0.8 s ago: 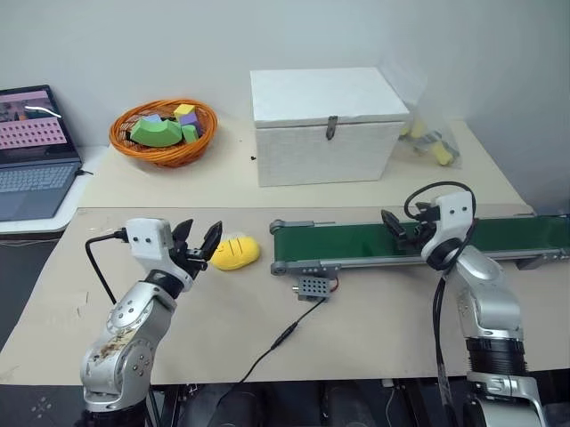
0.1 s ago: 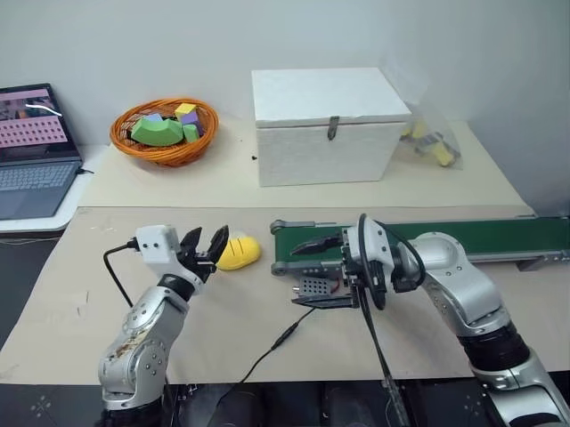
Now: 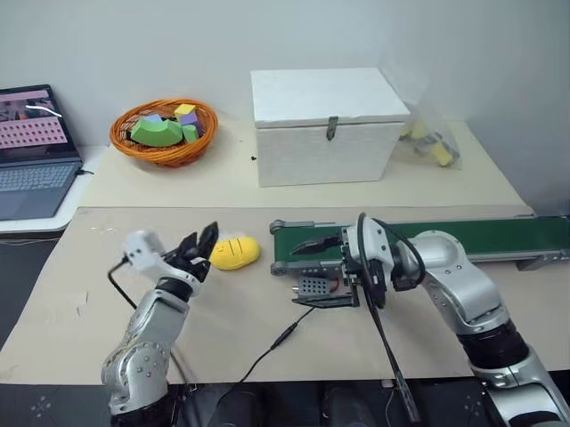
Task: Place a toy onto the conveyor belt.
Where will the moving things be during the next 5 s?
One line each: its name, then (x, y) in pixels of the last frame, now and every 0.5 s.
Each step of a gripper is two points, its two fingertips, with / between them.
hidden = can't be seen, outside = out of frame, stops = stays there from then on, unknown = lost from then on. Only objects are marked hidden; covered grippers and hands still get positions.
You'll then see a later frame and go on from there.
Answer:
yellow plush toy: (233, 253) (233, 253) (233, 253) (233, 253) (232, 252) (231, 251) (229, 249) (249, 194) (302, 230) (324, 227) (350, 230)
left gripper: (196, 233)/(216, 222) (203, 252)/(213, 250) (203, 241)/(213, 249) (200, 224)/(214, 240) (208, 229)/(217, 246) (214, 238)/(222, 249) (218, 243)/(225, 250) (233, 187)/(240, 197) (287, 221)/(292, 230) (296, 215)/(302, 235) (293, 203)/(300, 230)
right gripper: (290, 251)/(291, 301) (294, 248)/(293, 293) (297, 242)/(293, 285) (299, 234)/(294, 277) (304, 229)/(296, 269) (308, 225)/(297, 264) (311, 222)/(297, 261) (310, 222)/(298, 262) (324, 217)/(309, 254) (338, 229)/(325, 266) (346, 235)/(335, 273)

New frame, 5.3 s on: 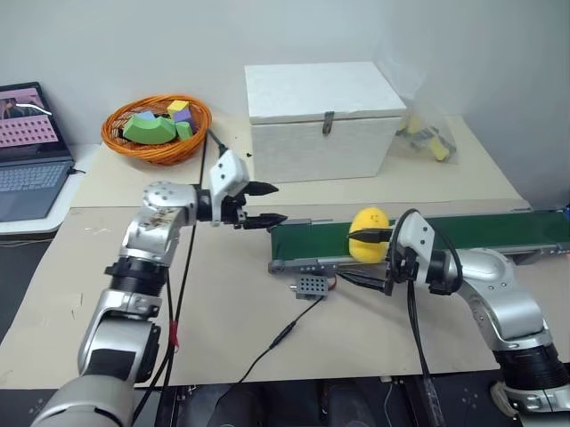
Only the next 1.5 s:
yellow plush toy: (370, 235) hidden (468, 229) (504, 227)
left gripper: (279, 189)/(288, 217) (253, 201)/(263, 229) (248, 212)/(258, 238) (241, 222)/(251, 249)
right gripper: (346, 235)/(335, 272) (348, 234)/(335, 269) (347, 241)/(336, 278) (354, 263)/(346, 299)

